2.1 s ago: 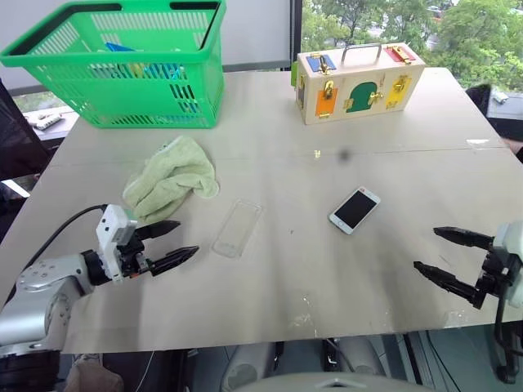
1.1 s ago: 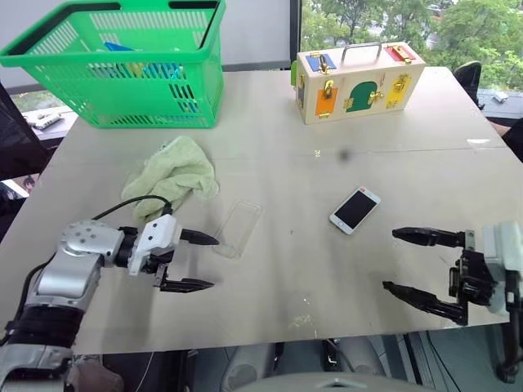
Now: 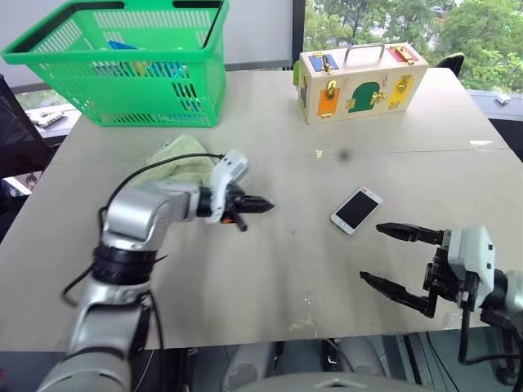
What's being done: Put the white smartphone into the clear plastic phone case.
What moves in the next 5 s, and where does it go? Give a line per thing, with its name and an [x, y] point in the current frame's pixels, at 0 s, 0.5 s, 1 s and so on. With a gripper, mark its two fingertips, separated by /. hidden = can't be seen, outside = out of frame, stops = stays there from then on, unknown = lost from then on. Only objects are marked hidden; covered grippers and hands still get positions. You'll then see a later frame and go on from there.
clear plastic phone case: [253, 181] [274, 183] [277, 193] [268, 195] [263, 196] [274, 197] [279, 207] [284, 218] [287, 224] [286, 224] [276, 224]
white smartphone: [356, 210] [360, 211] [363, 212] [358, 209] [357, 209] [360, 210] [359, 210] [359, 209] [357, 209] [355, 209] [344, 207]
left gripper: [274, 204]/[274, 207] [279, 187]/[279, 199] [270, 184]/[270, 204] [274, 206]/[272, 217] [280, 214]/[280, 220] [268, 197]/[269, 217] [277, 211]/[278, 227] [285, 226]/[286, 237] [290, 226]/[294, 246] [286, 210]/[295, 238] [288, 203]/[300, 234]
right gripper: [376, 226]/[360, 274] [378, 224]/[360, 269] [383, 227]/[363, 269] [389, 232]/[366, 274] [384, 220]/[358, 258] [382, 227]/[358, 265] [391, 221]/[363, 253] [399, 215]/[368, 240] [396, 209]/[364, 226] [396, 203]/[368, 215] [389, 194]/[360, 203]

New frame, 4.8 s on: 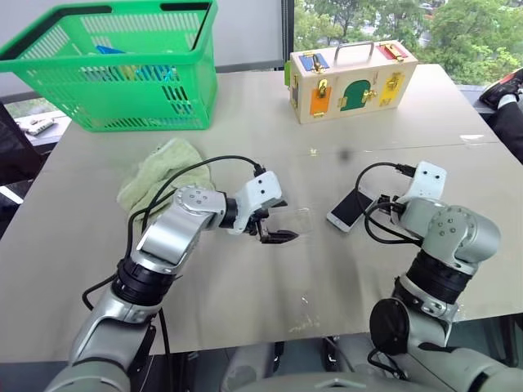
clear plastic phone case: [283, 224] [270, 225] [273, 226] [275, 226] [276, 226] [280, 225] stops
white smartphone: [352, 208] [337, 205] [340, 206] [342, 206] [344, 207] [352, 209] stops
left gripper: [288, 204]/[299, 235] [288, 200]/[301, 231] [284, 193]/[300, 221] [274, 196]/[291, 222] [264, 198]/[278, 228] [262, 191]/[277, 223] [260, 187]/[276, 219] [262, 186]/[276, 218] [254, 191]/[269, 222] [249, 193]/[265, 224] [249, 193]/[266, 224]
right gripper: [395, 198]/[368, 208] [379, 190]/[350, 199] [363, 191]/[332, 200] [346, 189]/[315, 197] [350, 203]/[321, 200] [364, 208]/[336, 215] [386, 200]/[359, 215] [371, 193]/[342, 203] [362, 198]/[331, 207] [360, 202]/[328, 211] [361, 203]/[335, 212]

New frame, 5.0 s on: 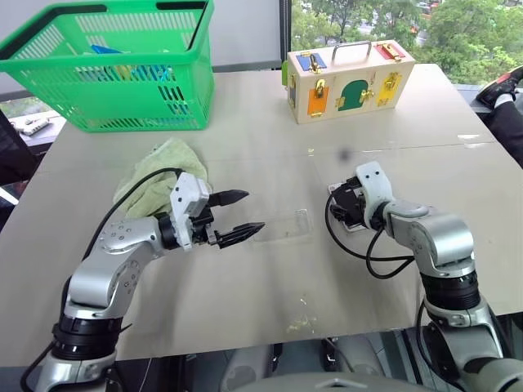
clear plastic phone case: [281, 225] [281, 225] [281, 225] [280, 225] [281, 224] [288, 223] [294, 225] stops
white smartphone: [349, 206] [349, 206] [323, 209] [296, 213] [283, 221] [289, 221] [299, 217] [305, 222] stops
left gripper: [249, 193]/[266, 224] [249, 191]/[265, 221] [234, 199]/[251, 227] [220, 207]/[237, 233] [211, 213]/[229, 237] [214, 216]/[230, 240] [218, 219]/[234, 245] [219, 222]/[232, 251] [219, 224]/[231, 253] [219, 224]/[231, 254] [225, 224]/[237, 253]
right gripper: [361, 203]/[335, 212] [361, 203]/[336, 212] [332, 203]/[315, 220] [303, 203]/[295, 227] [286, 209]/[284, 237] [290, 207]/[291, 236] [299, 203]/[300, 231] [305, 208]/[307, 236] [306, 211]/[308, 239] [305, 210]/[307, 236] [311, 204]/[312, 217]

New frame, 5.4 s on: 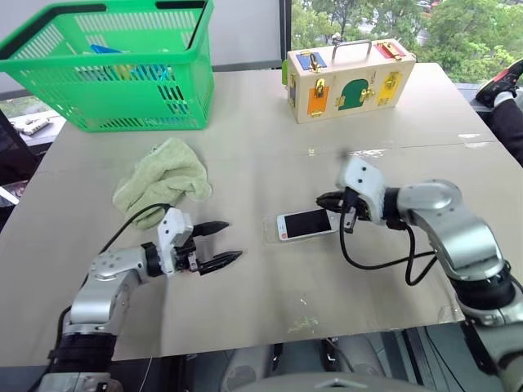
white smartphone: [307, 224] [309, 224] [311, 224] [298, 225] [295, 222] [293, 221] [292, 221] [290, 222] stops
left gripper: [230, 224]/[243, 252] [247, 225]/[255, 243] [262, 234]/[263, 236] [266, 233]/[267, 235] [264, 228]/[264, 231] [257, 222]/[258, 225] [268, 219]/[269, 221] [281, 220]/[282, 223] stops
right gripper: [316, 199]/[316, 203] [336, 208]/[337, 212] [345, 214]/[345, 217] [328, 221]/[328, 224] [324, 220]/[324, 223] [323, 221]/[323, 224] [322, 216]/[322, 219] [317, 209]/[317, 212] [313, 212]/[313, 214] [306, 214]/[306, 216] [308, 217]/[308, 220]

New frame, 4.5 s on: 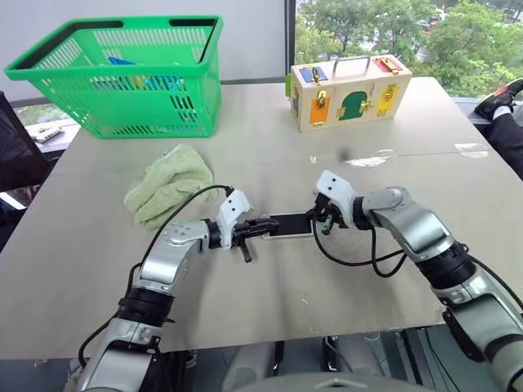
left gripper: [279, 222]/[279, 225] [279, 223]/[280, 227] [280, 224]/[281, 228] [280, 226]/[281, 229] [280, 227]/[281, 231] [282, 224]/[282, 227] [283, 223]/[284, 225] [285, 224]/[286, 227] [286, 228]/[286, 231] [285, 233]/[285, 235] [272, 204]/[281, 214]
right gripper: [306, 214]/[306, 216] [308, 217]/[308, 220] [309, 221]/[309, 224] [310, 224]/[310, 227] [304, 232]/[304, 235] [310, 233]/[310, 235] [316, 230]/[316, 232] [316, 230]/[316, 233] [315, 232]/[315, 235] [308, 234]/[308, 237] [324, 213]/[317, 229]

